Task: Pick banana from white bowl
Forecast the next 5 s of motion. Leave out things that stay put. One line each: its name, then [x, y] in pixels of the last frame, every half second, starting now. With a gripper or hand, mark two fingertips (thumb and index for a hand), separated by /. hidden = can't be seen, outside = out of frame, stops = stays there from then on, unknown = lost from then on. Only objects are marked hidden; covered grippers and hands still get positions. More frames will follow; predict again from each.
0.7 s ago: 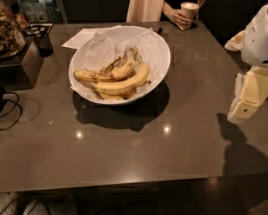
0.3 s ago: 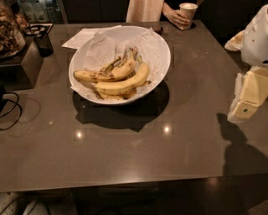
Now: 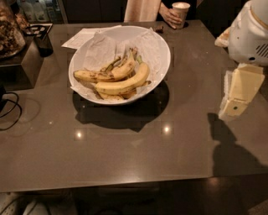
robot gripper: [226, 118]/[219, 45] [205, 114]/[193, 42] [194, 111]/[180, 40] [183, 107]/[169, 37] [169, 103]/[154, 38] [156, 98]/[141, 41] [145, 91]/[132, 48] [135, 85]/[123, 54] [128, 85]/[116, 56] [125, 86]/[115, 60] [126, 89]/[119, 66]
human hand: [175, 11]/[180, 17] [166, 24]/[161, 28] outside outside outside outside outside outside outside outside outside

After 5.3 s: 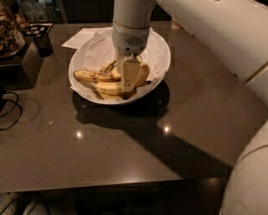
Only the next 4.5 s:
yellow banana with green stem: [127, 83] [127, 83] [127, 83] [127, 83] [126, 82] [129, 79] [128, 71] [127, 64] [126, 59] [114, 55]
robot gripper: [127, 92]/[121, 71] [130, 96]/[124, 76] [132, 97]/[127, 80] [130, 96]/[127, 81] [129, 96]/[126, 81] [131, 94]/[129, 79] [130, 88]/[129, 72] [130, 81]/[129, 64] [129, 78]/[128, 60] [117, 76]/[117, 57]

